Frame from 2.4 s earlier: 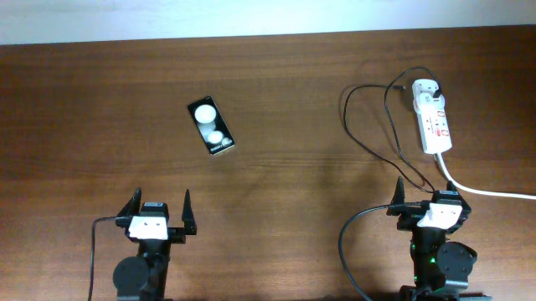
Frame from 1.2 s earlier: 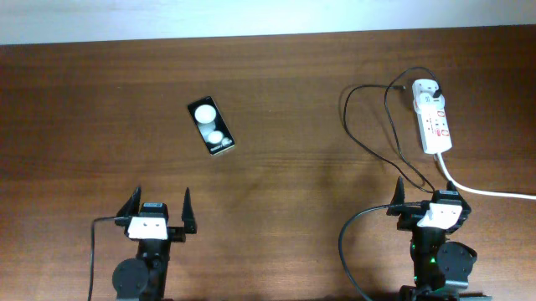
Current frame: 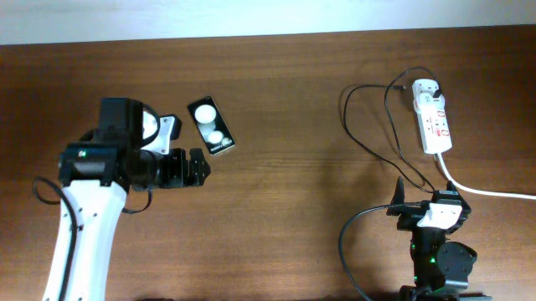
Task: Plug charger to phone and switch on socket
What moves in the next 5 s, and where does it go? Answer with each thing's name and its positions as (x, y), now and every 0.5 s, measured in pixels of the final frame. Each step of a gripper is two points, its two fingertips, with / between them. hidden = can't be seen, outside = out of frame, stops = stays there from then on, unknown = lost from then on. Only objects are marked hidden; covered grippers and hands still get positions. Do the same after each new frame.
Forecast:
black smartphone: (211, 125) (211, 125) (211, 125) (211, 125) (211, 125) (211, 125) (211, 126) (208, 118) (196, 83) (181, 72) (206, 117)
robot's left gripper: (169, 175)/(208, 170) (171, 131)/(209, 111) (186, 123)/(220, 105) (193, 131)/(224, 114) (196, 134)/(227, 118) (202, 134)/(232, 119) (197, 135)/(226, 120) (199, 131)/(222, 119) (187, 92)/(214, 77) (147, 79)/(185, 61) (201, 124)/(234, 110)

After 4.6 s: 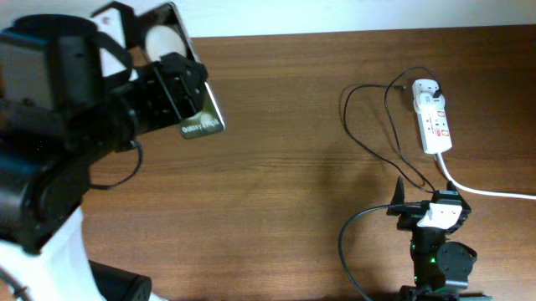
black smartphone: (178, 71) (213, 128) (237, 167) (246, 153) (255, 145) (264, 140) (270, 137) (270, 137) (267, 142) (262, 155) (259, 165)
robot's left gripper: (162, 87)/(201, 72) (206, 133)/(237, 119) (227, 168)/(253, 154) (236, 155)/(259, 137) (241, 151)/(263, 131) (254, 148)/(273, 125) (257, 148)/(275, 125) (257, 149)/(275, 125) (172, 169)/(207, 142) (202, 214)/(218, 186) (237, 184)/(238, 153)
robot's right gripper: (401, 179)/(448, 183) (401, 179)/(448, 183) (401, 179)/(448, 183) (350, 204)/(360, 198) (351, 186)/(363, 193) (269, 158)/(298, 156) (266, 143)/(276, 145) (271, 144)/(271, 144) (278, 142)/(278, 142) (274, 159)/(275, 160) (263, 172)/(264, 172)

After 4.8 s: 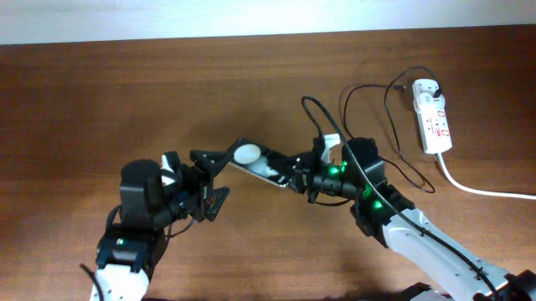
black smartphone: (261, 163) (256, 167) (255, 168) (254, 169) (250, 171) (235, 183) (230, 189) stops
black charging cable: (391, 125) (391, 125) (391, 125) (391, 125) (391, 125) (391, 125) (391, 125) (391, 125) (391, 125) (388, 133) (380, 145)
robot's left gripper: (226, 188)/(229, 154) (243, 172)/(241, 148) (246, 169)/(246, 160) (246, 161)/(246, 156) (247, 160)/(247, 160) (222, 170)/(222, 170) (230, 176)/(231, 176) stops
robot's right gripper: (270, 165)/(270, 166) (264, 170)/(264, 170) (259, 173)/(259, 174) (259, 171)/(259, 172) (260, 162)/(262, 177) (277, 173)/(305, 184) (344, 181)/(379, 193) (342, 101)/(385, 115) (342, 83)/(364, 91) (346, 108)/(347, 108) (308, 159)/(322, 157)

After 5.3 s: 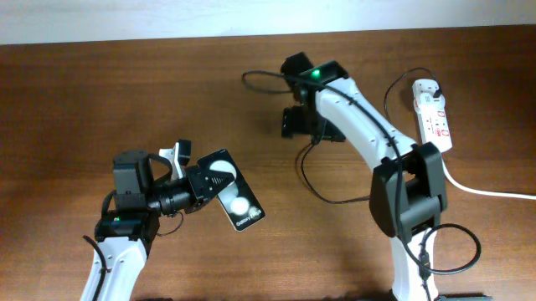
black smartphone: (231, 190) (232, 186) (233, 180) (245, 168) (247, 163) (206, 155) (184, 152) (203, 156) (224, 157) (229, 159) (229, 160)
black charging cable: (373, 150) (377, 148) (383, 147) (391, 174) (382, 187) (382, 183) (382, 182) (375, 185) (365, 182) stops
robot's left gripper: (231, 177)/(231, 177) (231, 177)/(231, 177) (231, 175)/(232, 175) (250, 151)/(250, 151) (255, 152)/(255, 152) (196, 138)/(196, 138) (176, 139)/(176, 139) (187, 145)/(187, 145) (232, 144)/(232, 144) stops
robot's right gripper: (294, 133)/(332, 138) (309, 139)/(327, 149) (325, 143)/(325, 143) (366, 223)/(366, 223) (276, 249)/(276, 249) (285, 231)/(286, 230) (274, 228)/(285, 223) (288, 218)/(288, 218) (247, 235)/(247, 235) (251, 228)/(251, 228) (260, 228)/(261, 228)

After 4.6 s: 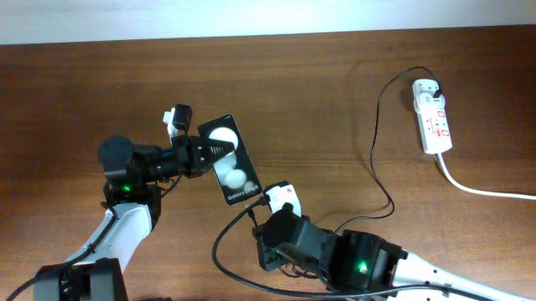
robot's right gripper: (255, 231)/(255, 231) (257, 228)/(258, 228) (251, 229)/(251, 229) (255, 231)/(255, 231) (255, 230)/(255, 230) (254, 230)/(254, 230) (255, 231)/(255, 230) (252, 229)/(253, 229) (253, 227)/(253, 227) (241, 214)/(249, 211) (239, 225)/(242, 223)

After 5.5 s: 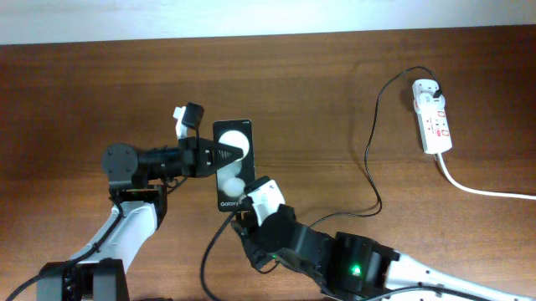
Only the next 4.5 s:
black smartphone: (234, 166) (257, 150) (265, 154) (265, 162) stops
robot's left gripper: (242, 153)/(242, 153) (257, 134)/(257, 134) (277, 158)/(278, 157) (261, 155)/(283, 148) (206, 165)/(241, 163) (117, 180)/(172, 173) (66, 293)/(126, 275) outside/(121, 299) outside outside
robot's right gripper: (234, 223)/(246, 216) (318, 224)/(350, 208) (321, 225)/(357, 209) (320, 229)/(363, 211) (320, 229)/(364, 210) (314, 221)/(360, 206) (302, 216)/(348, 210) (301, 216)/(348, 210) (339, 197)/(345, 197) (430, 140)/(430, 141)

